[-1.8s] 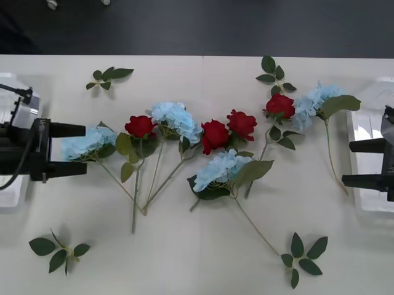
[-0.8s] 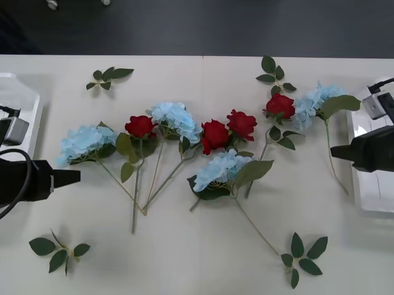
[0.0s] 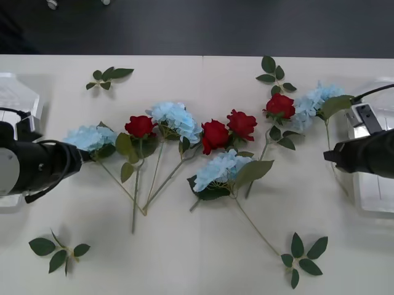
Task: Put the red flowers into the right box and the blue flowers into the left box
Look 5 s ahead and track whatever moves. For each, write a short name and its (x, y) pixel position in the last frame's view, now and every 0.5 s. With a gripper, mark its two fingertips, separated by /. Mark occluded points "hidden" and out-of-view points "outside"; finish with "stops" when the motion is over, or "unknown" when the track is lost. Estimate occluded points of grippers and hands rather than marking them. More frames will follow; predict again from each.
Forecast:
blue hydrangea: (94, 152) (94, 152) (94, 152) (94, 152) (94, 152) (92, 153) (92, 153) (89, 143) (55, 126) (3, 114) hidden
robot's left gripper: (88, 158)/(55, 175) (118, 156)/(88, 175) (124, 167)/(92, 184) (121, 183)/(91, 199) (127, 183)/(97, 198) (126, 185)/(97, 199) (113, 191)/(110, 193) (110, 190)/(110, 190) (72, 170)/(72, 170) outside outside
robot's right gripper: (327, 155)/(351, 150) (332, 151)/(356, 147) (331, 146)/(355, 141) (333, 146)/(357, 141) (338, 165)/(363, 160) (342, 167)/(367, 163) (344, 138)/(369, 136) (341, 143)/(365, 140) (328, 148)/(350, 143) (320, 147)/(341, 140) (309, 153)/(329, 146)

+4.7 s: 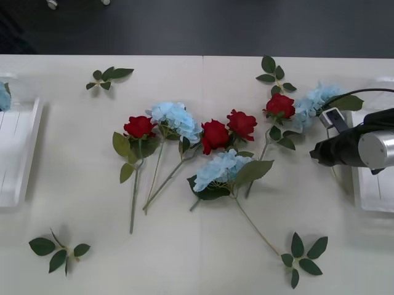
blue hydrangea: (2, 101) hidden hidden (4, 126) (4, 126) (4, 126) (4, 126) (4, 126) (4, 126) (4, 126) hidden
blue hydrangea: (324, 117) (323, 118) (328, 115) (336, 110) (342, 101) (337, 77) (307, 69) (221, 78) (161, 82) (130, 84) (102, 85)
robot's left gripper: outside outside outside outside (11, 132)/outside (71, 143)/(36, 137) (110, 153)/(83, 136) (115, 154)/(97, 124) (115, 161)/(106, 128) (119, 159)/(115, 125) (138, 163)/(137, 130)
robot's right gripper: (313, 153)/(333, 145) (309, 150)/(326, 144) (321, 151)/(321, 151) (333, 145)/(333, 145) (345, 144)/(345, 144) (323, 123)/(323, 123) (288, 110)/(288, 110) (214, 115)/(214, 115) (166, 116)/(166, 115) (145, 122)/(146, 122) (114, 122)/(114, 122)

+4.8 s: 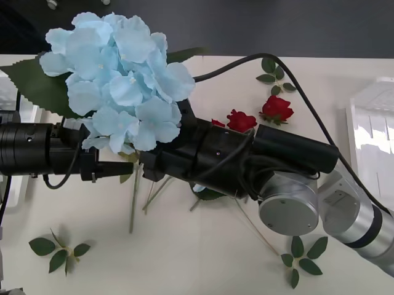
blue hydrangea: (108, 85) (94, 85) (90, 104) (74, 56) (46, 56) (9, 63) hidden hidden hidden hidden (2, 128)
robot's left gripper: (133, 165)/(131, 131) (138, 155)/(138, 135) (138, 144)/(138, 144) (135, 145)/(135, 144) (108, 144)/(108, 144) (33, 155)/(33, 154) outside outside outside outside outside
robot's right gripper: (122, 124)/(122, 124) (112, 125)/(112, 125) (114, 125)/(114, 125) (110, 128)/(129, 105) (146, 133)/(174, 101) (265, 120)/(286, 103) (271, 131)/(298, 128) (272, 126)/(303, 126) (267, 125)/(297, 127) (261, 131)/(289, 133) (256, 135)/(284, 135)

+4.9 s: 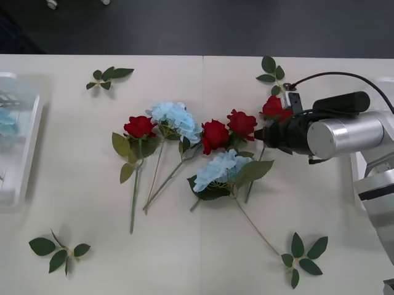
red rose: (134, 152) (134, 152) (134, 152) (134, 152) (134, 152) (134, 152) (135, 152) (137, 153) (138, 154) (134, 139) (117, 116)
robot's left gripper: outside (7, 141)/outside (69, 151)/(33, 158) (106, 155)/(70, 157) (126, 150)/(92, 149) (138, 149)/(106, 149) (142, 153)/(111, 153) (155, 160)/(123, 158) (146, 161)/(138, 160) (136, 150)/(136, 150) (119, 131)/(119, 131)
robot's right gripper: (256, 135)/(285, 135) (247, 136)/(275, 137) (248, 145)/(276, 143) (267, 162)/(295, 158) (281, 165)/(310, 162) (282, 136)/(311, 132) (276, 148)/(305, 145) (270, 141)/(298, 139) (254, 139)/(281, 138) (246, 144)/(273, 143) (257, 147)/(265, 147)

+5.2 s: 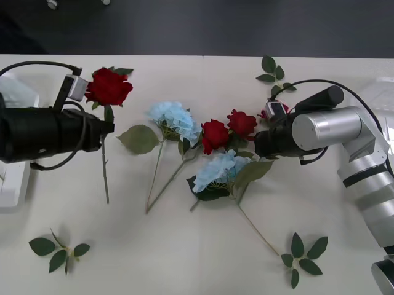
red rose: (108, 108) (96, 95) (81, 92) (92, 68) (114, 57) (127, 58) (140, 59) (148, 60) stops
red rose: (270, 134) (297, 120) (355, 103) (391, 172) hidden hidden hidden (391, 137) (392, 138) (392, 138) hidden
robot's left gripper: (112, 126)/(112, 126) (112, 120)/(111, 119) (110, 120)/(110, 119) (130, 100)/(130, 99) (151, 90)/(150, 89) (176, 94)/(176, 93) stops
robot's right gripper: (262, 147)/(262, 147) (288, 127)/(288, 127) (349, 124)/(349, 124) outside outside outside outside outside outside (338, 114)/(356, 94) (262, 119)/(277, 99)

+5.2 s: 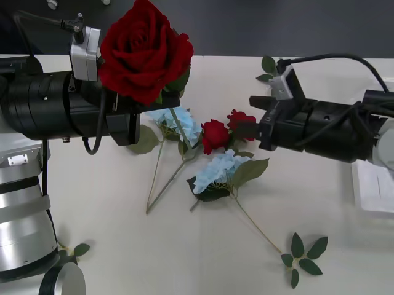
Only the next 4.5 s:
red rose: (148, 60) (148, 60) (148, 60) (147, 61) (143, 63) (182, 48) (294, 41) hidden hidden hidden
robot's left gripper: (177, 95)/(177, 94) (177, 95)/(177, 94) (177, 95)/(177, 94) (177, 95)/(177, 94) (178, 98)/(177, 92) (178, 123)/(177, 70) (177, 128)/(175, 76) (166, 136)/(149, 102) (146, 132)/(118, 118) (154, 143)/(120, 138)
robot's right gripper: (234, 122)/(249, 101) (197, 151)/(210, 125) (162, 155)/(178, 126) (156, 138)/(167, 122) (161, 129)/(162, 129) (185, 121)/(185, 120) (284, 112)/(284, 111) (372, 108)/(373, 107) outside outside

